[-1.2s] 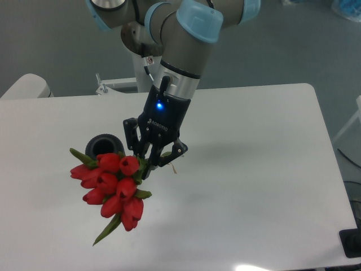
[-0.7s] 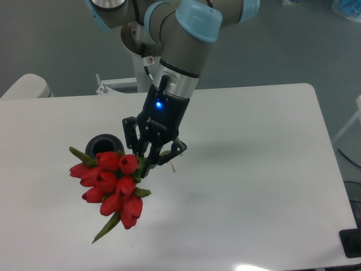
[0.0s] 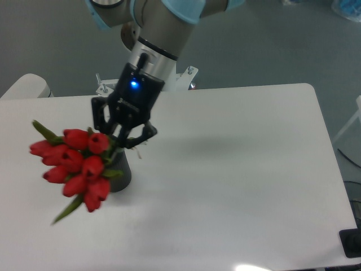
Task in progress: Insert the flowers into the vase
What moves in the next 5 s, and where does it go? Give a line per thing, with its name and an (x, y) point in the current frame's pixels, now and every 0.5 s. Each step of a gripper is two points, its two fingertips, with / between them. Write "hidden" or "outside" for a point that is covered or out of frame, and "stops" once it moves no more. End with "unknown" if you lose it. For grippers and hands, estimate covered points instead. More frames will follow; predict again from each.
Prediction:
red tulip bouquet: (82, 164) (37, 145) (45, 139) (53, 134) (54, 134) (57, 135) (62, 140) (65, 143) (67, 145) (69, 147) (75, 150)
gripper: (108, 160)/(101, 155) (55, 147)/(49, 141) (61, 146)/(56, 141) (70, 144)/(66, 138) (68, 139)/(64, 134) (72, 144)/(68, 139) (79, 147)/(75, 142) (81, 150)/(77, 145) (82, 150)/(79, 145) (84, 152)/(81, 147) (91, 156)/(87, 150)

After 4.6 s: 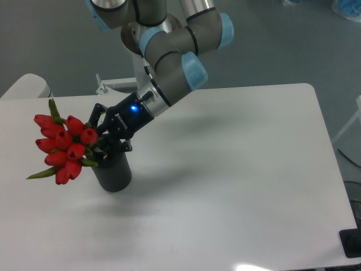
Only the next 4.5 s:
red tulip bouquet: (69, 147) (76, 151) (87, 150) (96, 149) (96, 148) stops
gripper: (84, 153)/(81, 148) (91, 157)/(87, 150) (105, 162)/(89, 141) (121, 164)/(99, 135) (134, 158)/(109, 131) (154, 156)/(126, 133) (212, 155)/(178, 138) (268, 140)/(230, 128) (286, 132)/(255, 112) (288, 136)/(259, 114)

